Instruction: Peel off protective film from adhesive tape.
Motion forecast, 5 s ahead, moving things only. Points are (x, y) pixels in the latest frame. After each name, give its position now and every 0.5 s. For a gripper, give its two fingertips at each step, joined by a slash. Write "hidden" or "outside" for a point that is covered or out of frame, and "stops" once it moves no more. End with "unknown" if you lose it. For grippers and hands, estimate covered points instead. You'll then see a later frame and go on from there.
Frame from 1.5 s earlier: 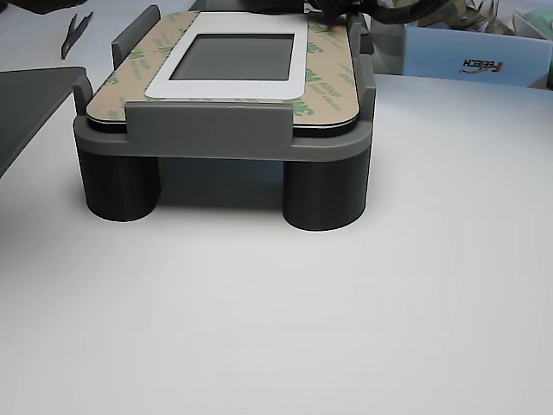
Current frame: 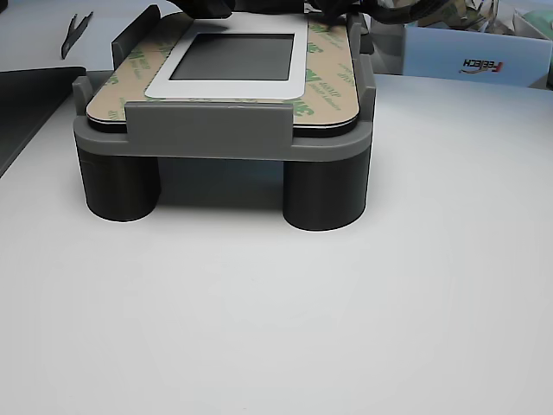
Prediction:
left gripper: (200, 16)/(226, 15) (203, 16)/(228, 15) (206, 17)/(229, 16) (209, 18)/(230, 18) (211, 20)/(230, 19) stops

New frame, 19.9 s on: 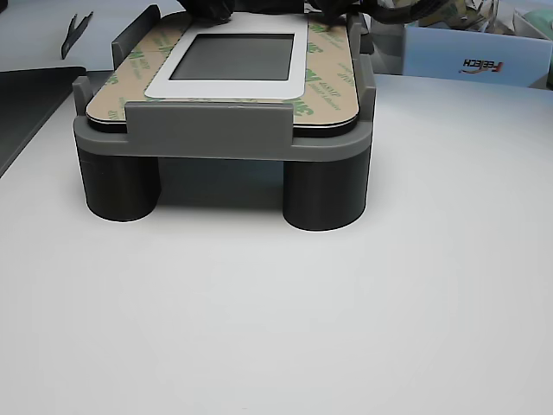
left gripper: (207, 19)/(226, 19) (202, 17)/(222, 17) (197, 15)/(218, 14) (193, 13)/(214, 12) (191, 14)/(211, 13) (189, 14)/(210, 13) (188, 15)/(209, 15) (189, 17)/(210, 16) (194, 19)/(214, 18) (197, 21)/(217, 20) (197, 24)/(216, 23)

